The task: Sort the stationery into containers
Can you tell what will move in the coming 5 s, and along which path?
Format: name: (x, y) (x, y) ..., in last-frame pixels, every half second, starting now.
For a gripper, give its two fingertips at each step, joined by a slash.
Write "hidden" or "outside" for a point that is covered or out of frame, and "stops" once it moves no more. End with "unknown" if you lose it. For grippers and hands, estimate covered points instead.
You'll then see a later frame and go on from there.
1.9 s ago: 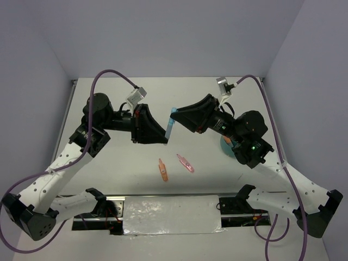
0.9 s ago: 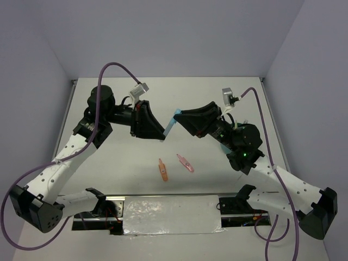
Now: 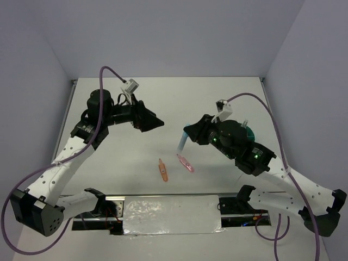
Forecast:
blue highlighter: (184, 139) hidden hidden hidden hidden hidden (232, 141) hidden hidden (232, 141) (232, 141)
orange correction tape pen: (163, 170) (163, 170) (163, 170) (163, 170) (163, 170) (163, 170) (163, 170) (163, 170) (164, 166) (170, 134) (168, 132)
robot's left gripper: (156, 115)/(164, 122) (142, 127)/(154, 133) (144, 132)/(155, 138) (144, 133)/(155, 139) (145, 133)/(156, 138) (141, 140)/(156, 141) (145, 166)/(162, 165) (154, 166)/(167, 165) (160, 169)/(165, 168) (168, 130)/(173, 128) (165, 130)/(170, 128)
robot's right gripper: (185, 128)/(189, 128) (235, 129)/(240, 131) (237, 125)/(242, 126) (233, 122)/(238, 123) (226, 127)/(246, 130) (211, 119)/(233, 119) (193, 135)/(213, 132) (196, 141)/(216, 138) (193, 143)/(213, 138) (175, 146)/(187, 138) (170, 144)/(178, 140)

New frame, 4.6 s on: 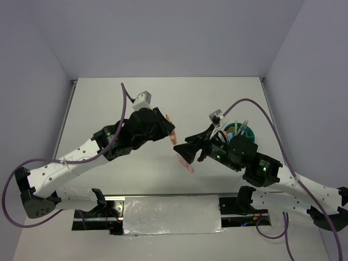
orange correction tape pen: (171, 130) (168, 132) (169, 132) (178, 123) (174, 134) (175, 133) (174, 132) (172, 127) (175, 125) stops
robot's left gripper: (168, 128)/(173, 126) (165, 130)/(170, 128) (166, 131)/(171, 129) (157, 125)/(172, 124) (168, 115)/(175, 123) (170, 117)/(175, 123) (176, 119)/(177, 120) (169, 109)/(171, 109) (176, 114)/(177, 114) (179, 117)/(180, 117) (165, 110)/(177, 112)
robot's right gripper: (174, 146)/(185, 138) (170, 144)/(178, 140) (168, 140)/(170, 139) (176, 133)/(178, 132) (174, 144)/(174, 142) (174, 142)/(174, 140) (175, 145)/(174, 143) (177, 149)/(182, 137) (168, 133)/(169, 130) (169, 130)/(169, 128) (170, 132)/(171, 131)

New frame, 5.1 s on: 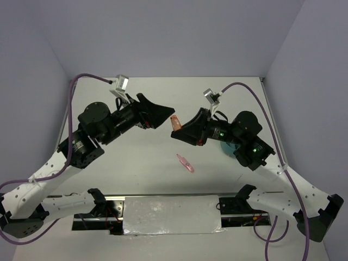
orange correction tape pen: (177, 126) (179, 137) (177, 136) (175, 134) (174, 132) (174, 128) (173, 123) (167, 117) (180, 125) (246, 137) hidden
robot's left gripper: (161, 107)/(174, 109) (164, 113)/(170, 112) (178, 114)/(176, 112) (176, 115)/(174, 114) (175, 113)/(175, 113) (175, 111)/(176, 113) (178, 111)/(178, 112) (172, 106)/(172, 107) (157, 106)/(175, 105) (122, 124)/(143, 118) (136, 132)/(156, 132)
robot's right gripper: (171, 134)/(172, 132) (181, 153)/(179, 150) (180, 150)/(178, 147) (175, 146)/(174, 143) (173, 142)/(173, 139) (174, 138)/(174, 136) (170, 130)/(170, 128) (162, 122)/(162, 121) (171, 130)/(172, 129) (242, 144)/(244, 146) (251, 147)/(253, 149)

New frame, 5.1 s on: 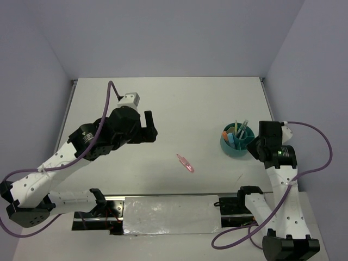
pink correction tape pen: (185, 163) (185, 163) (185, 163) (185, 163) (185, 163) (185, 163) (185, 163) (186, 163) (186, 163) (185, 161) (176, 148)
robot's left gripper: (136, 132)/(156, 132) (136, 132)/(157, 133) (136, 132)/(157, 132) (139, 137)/(159, 138) (141, 138)/(161, 138) (142, 138)/(162, 139) (144, 137)/(164, 138) (135, 135)/(155, 132) (130, 136)/(149, 131) (127, 140)/(147, 135) (155, 137)/(167, 133)
robot's right gripper: (250, 148)/(252, 150) (248, 147)/(250, 149) (246, 148)/(248, 150) (244, 148)/(246, 150) (245, 145)/(247, 147) (243, 143)/(247, 147) (243, 137)/(251, 144) (196, 146)/(208, 143) (181, 164)/(193, 157) (184, 162)/(187, 160) (172, 145)/(176, 143)

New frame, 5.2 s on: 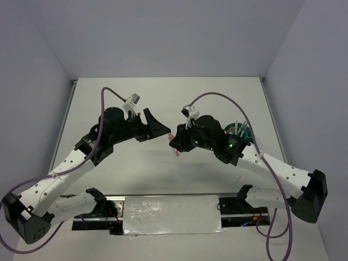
pink correction tape pen: (173, 144) (168, 142) (163, 140) (155, 123) (154, 126) (154, 128) (154, 126) (154, 123) (159, 127) stops
robot's left gripper: (160, 132)/(170, 130) (162, 130)/(168, 128) (163, 125)/(164, 125) (154, 109)/(154, 109) (154, 116)/(155, 116) (153, 117)/(153, 117) (155, 118)/(155, 118) (147, 103)/(155, 101) (147, 109)/(155, 108) (156, 108)/(156, 109) (156, 109)/(157, 110)
robot's right gripper: (170, 143)/(174, 141) (165, 142)/(168, 139) (161, 140)/(165, 137) (153, 152)/(167, 143) (159, 127)/(167, 128) (151, 127)/(154, 129) (146, 126)/(149, 128) (150, 128)/(151, 128) (157, 132)/(157, 132) stops

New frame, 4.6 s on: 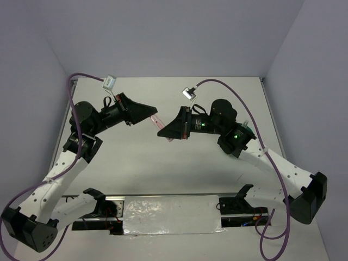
pink correction tape pen: (162, 127) (160, 126) (155, 118) (167, 113) (219, 126) (251, 143) (247, 148) (245, 147) stops
robot's left gripper: (156, 109)/(157, 109) (157, 110)/(157, 110) (155, 104)/(155, 104) (151, 94)/(152, 94) (133, 109)/(152, 103) (129, 127)/(147, 122) (127, 127)/(145, 124) (128, 130)/(146, 127) (128, 130)/(147, 127) (104, 109)/(124, 104) (71, 128)/(93, 117)
robot's right gripper: (158, 133)/(158, 133) (157, 131)/(157, 131) (148, 118)/(148, 117) (144, 112)/(144, 112) (211, 125)/(212, 127) (251, 141)/(253, 143) (243, 146)/(244, 148) (242, 144)/(243, 146) (242, 138)/(248, 147) (249, 111)/(270, 117) (264, 129)/(289, 133)

